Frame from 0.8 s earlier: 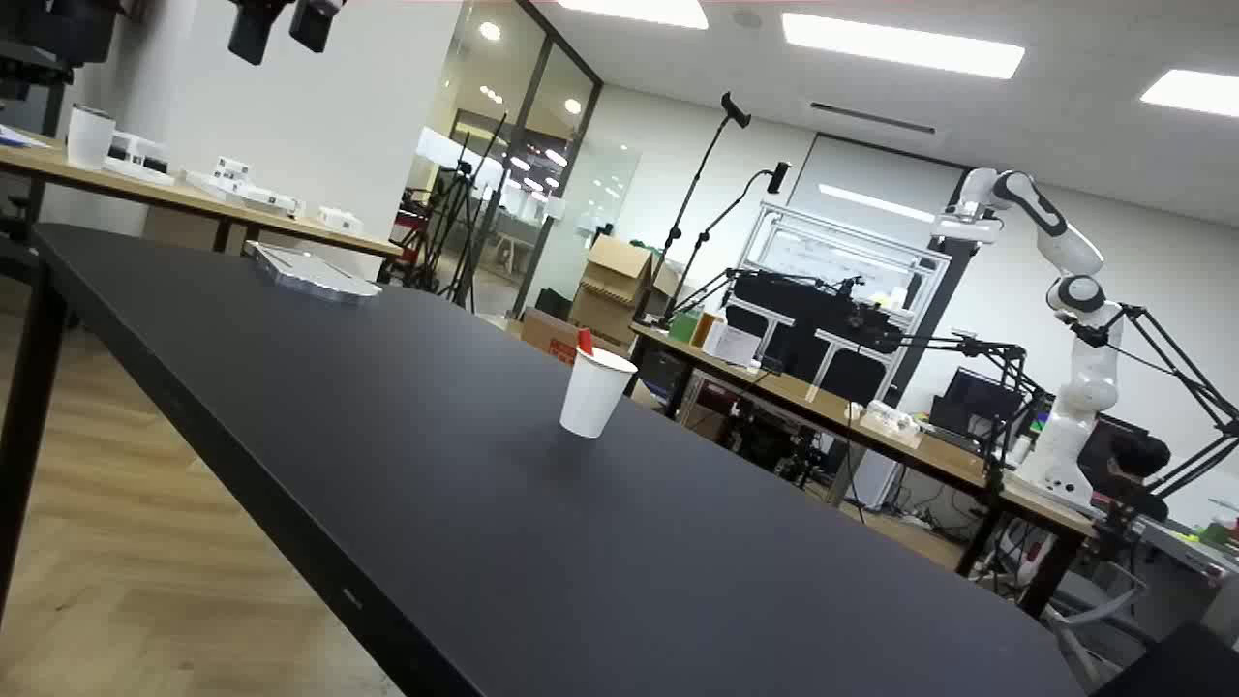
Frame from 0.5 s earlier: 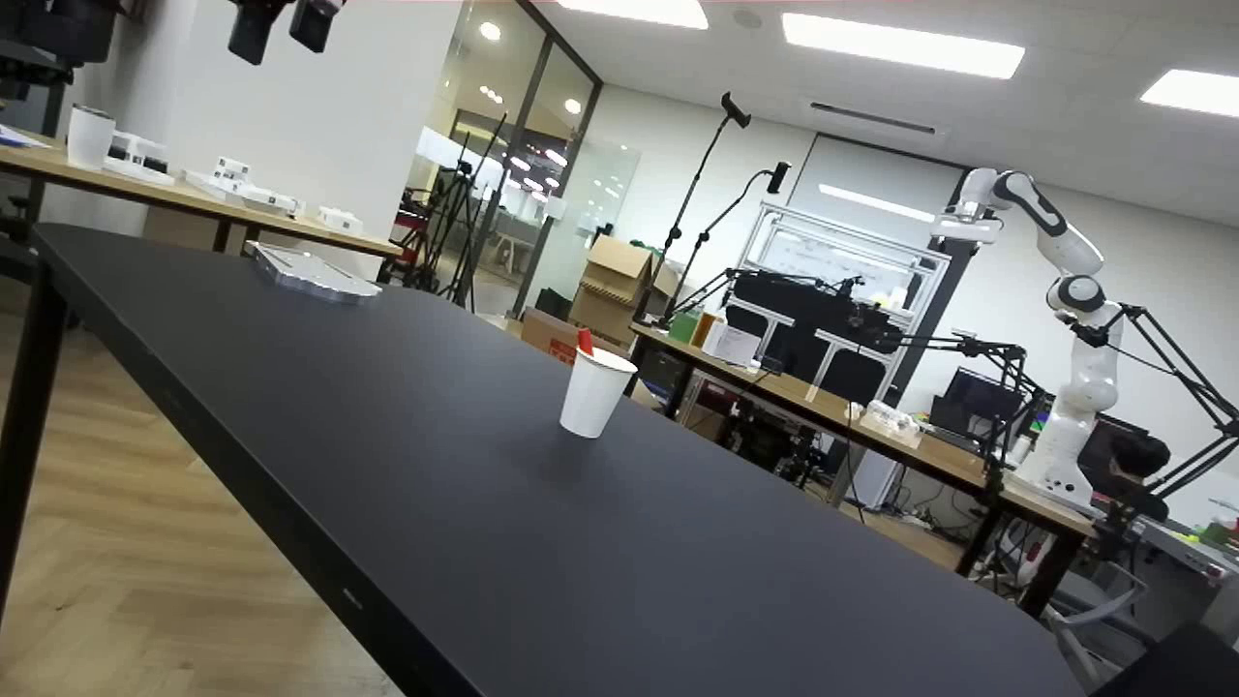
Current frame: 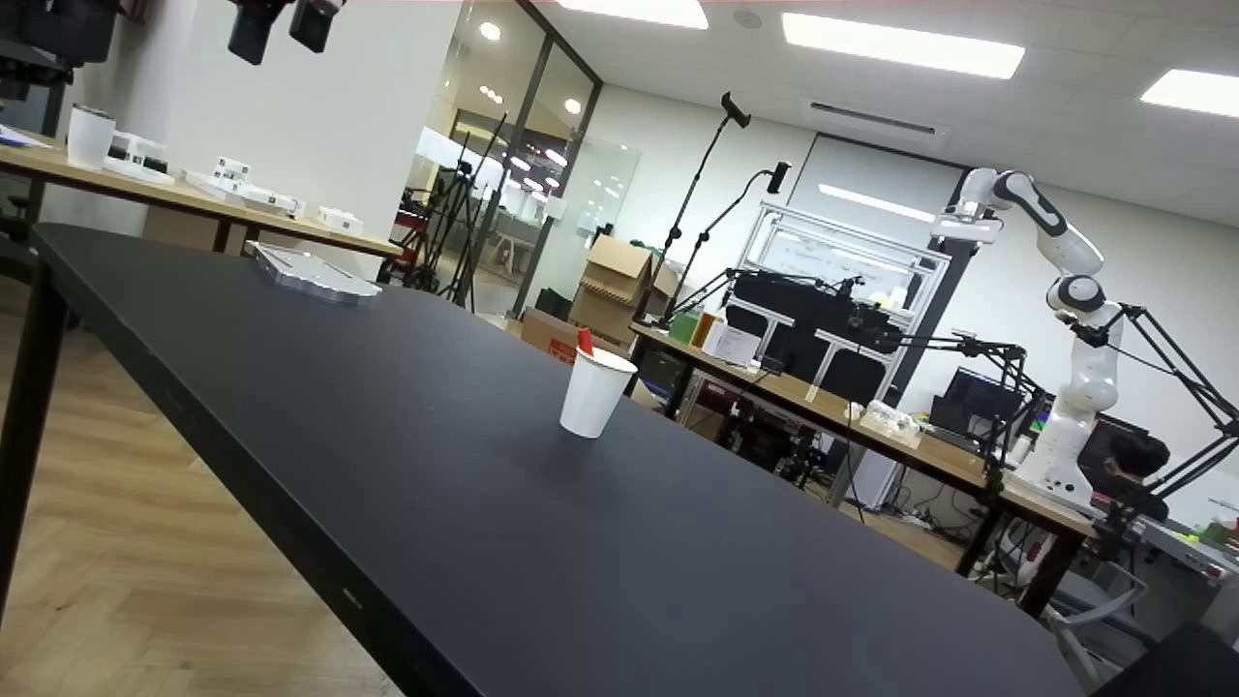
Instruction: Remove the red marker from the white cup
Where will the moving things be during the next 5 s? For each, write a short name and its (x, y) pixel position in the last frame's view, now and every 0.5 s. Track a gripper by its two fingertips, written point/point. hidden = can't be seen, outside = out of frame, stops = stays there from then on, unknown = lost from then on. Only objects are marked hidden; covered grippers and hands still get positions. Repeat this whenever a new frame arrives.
red marker: (587, 378) (587, 378) (587, 378) (587, 378) (587, 378) (587, 378) (587, 378) (587, 378) (585, 376) (590, 339) (597, 289)
black robot gripper: (244, 58)/(308, 46) (344, 113)/(408, 107) (444, 167)/(507, 168) (495, 209)/(556, 214) (540, 250)/(596, 257) (560, 284)/(614, 293) (556, 307)/(610, 315) (560, 322)/(601, 330) (572, 334)/(591, 337) (581, 299)/(595, 302) (589, 247)/(604, 251)

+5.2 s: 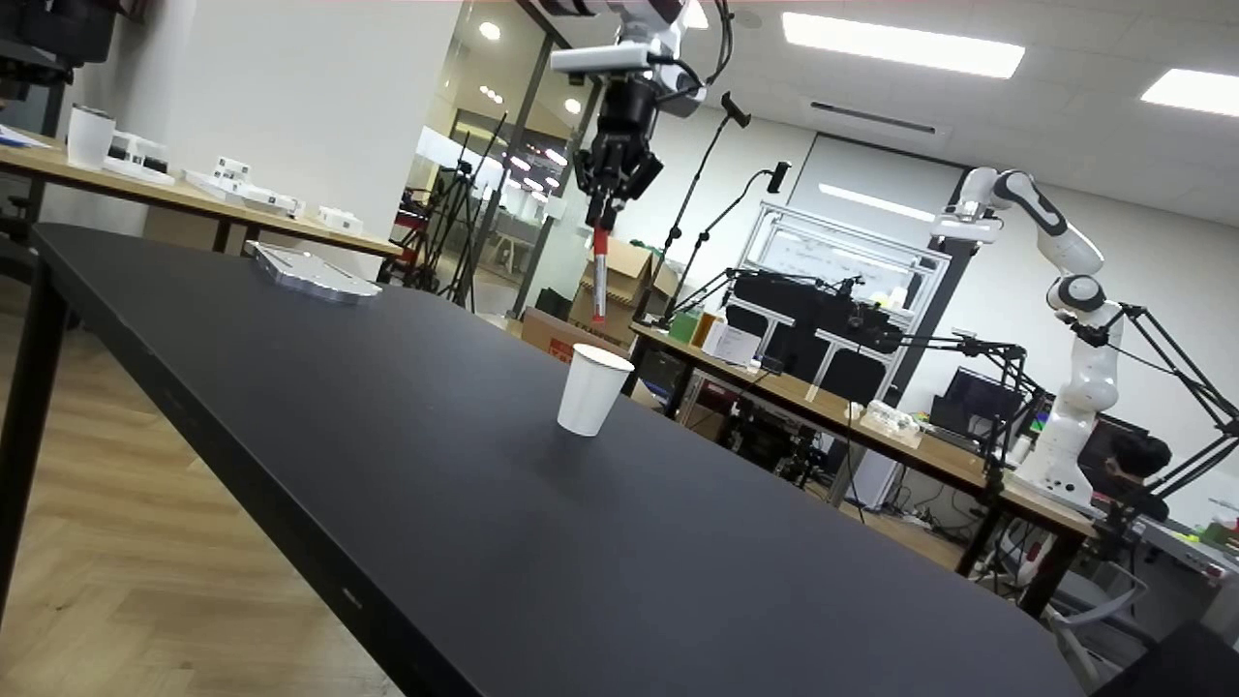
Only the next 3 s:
red marker: (600, 269) (517, 282) (433, 295) (367, 310) (337, 327) (354, 343) (354, 352)
black robot gripper: (592, 227)/(608, 230) (518, 239)/(534, 244) (443, 251)/(460, 258) (387, 264)/(404, 273) (368, 277)/(385, 290) (381, 320)/(398, 331) (383, 333)/(405, 346)

